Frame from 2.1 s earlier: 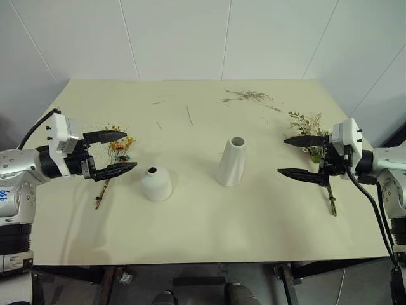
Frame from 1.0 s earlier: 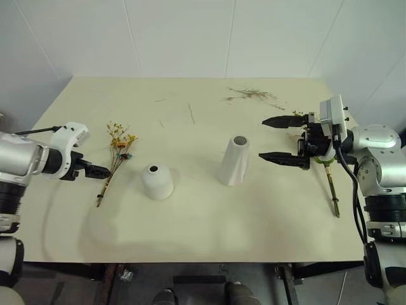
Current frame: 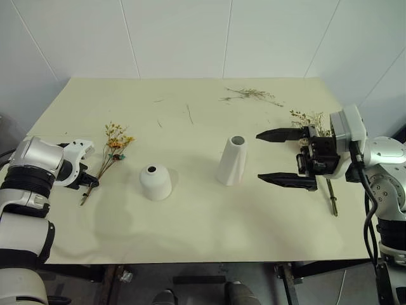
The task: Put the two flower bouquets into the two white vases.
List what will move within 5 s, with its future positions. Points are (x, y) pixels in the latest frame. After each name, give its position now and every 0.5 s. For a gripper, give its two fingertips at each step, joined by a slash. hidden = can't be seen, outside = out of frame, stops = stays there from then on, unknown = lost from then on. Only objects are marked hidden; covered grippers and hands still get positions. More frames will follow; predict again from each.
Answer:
yellow dried flower bouquet: (108, 159) (91, 106) (83, 56) (112, 69) (128, 79) (132, 85) (137, 92) (140, 98) (134, 99) (129, 98) (128, 97)
left gripper: (98, 182)/(98, 185) (100, 142)/(101, 146) (110, 106)/(111, 110) (139, 124)/(141, 128) (152, 140)/(154, 143) (154, 143)/(156, 146) (156, 146)/(157, 149) (158, 150)/(159, 153) (156, 151)/(157, 154) (153, 150)/(154, 154) (152, 150)/(154, 153)
right gripper: (256, 137)/(257, 176) (268, 136)/(267, 172) (279, 135)/(276, 169) (283, 136)/(277, 167) (282, 133)/(274, 165) (282, 131)/(273, 162) (282, 129)/(271, 161) stops

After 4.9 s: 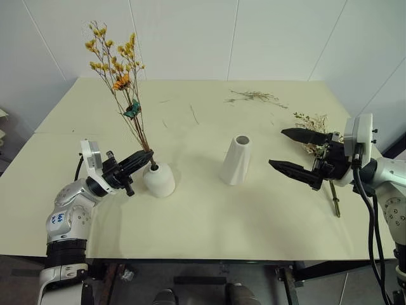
yellow dried flower bouquet: (126, 97) (133, 97) (128, 86) (135, 95) (140, 103) (147, 116) (152, 128) (150, 127) (141, 128) stops
pink and cream leafy bouquet: (318, 156) (318, 156) (318, 156) (318, 156) (318, 156) (318, 156) (318, 156) (318, 156) (318, 156) (306, 125) (310, 36)
left gripper: (152, 150)/(153, 153) (155, 151)/(156, 154) (152, 144)/(153, 147) (156, 149)/(158, 152) (159, 153)/(161, 157) (158, 158)/(162, 167) (143, 152)/(152, 177) (131, 159)/(134, 189) (129, 142)/(135, 177) (126, 134)/(132, 168) (128, 127)/(136, 157)
right gripper: (280, 132)/(268, 161) (281, 130)/(268, 160) (280, 130)/(266, 159) (279, 130)/(266, 159) (279, 130)/(266, 159) (281, 130)/(266, 159) (287, 136)/(275, 161) (320, 164)/(318, 166) (318, 179)/(316, 183) (311, 154)/(310, 156) (283, 74)/(281, 78)

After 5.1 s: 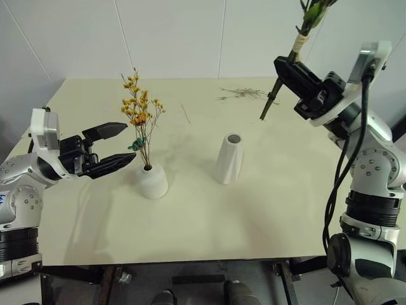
pink and cream leafy bouquet: (311, 18) (271, 30) (263, 48) (271, 56) (272, 57) (266, 60) (266, 53) (259, 51) (242, 72) (225, 93) (222, 100)
left gripper: (128, 125)/(136, 154) (135, 124)/(145, 152) (134, 123)/(147, 150) (134, 123)/(148, 149) (135, 123)/(149, 149) (136, 123)/(150, 149) (137, 124)/(151, 150) (137, 125)/(151, 150) (137, 124)/(151, 150) (134, 126)/(148, 152) (119, 139)/(131, 166)
right gripper: (278, 58)/(275, 62) (244, 72)/(241, 76) (233, 91)/(231, 95) (241, 99)/(239, 102) (242, 99)/(240, 102) (238, 100)/(235, 104) (239, 94)/(236, 98) (235, 94)/(232, 98) (234, 107)/(226, 114) (241, 123)/(229, 135) (278, 143)/(269, 166)

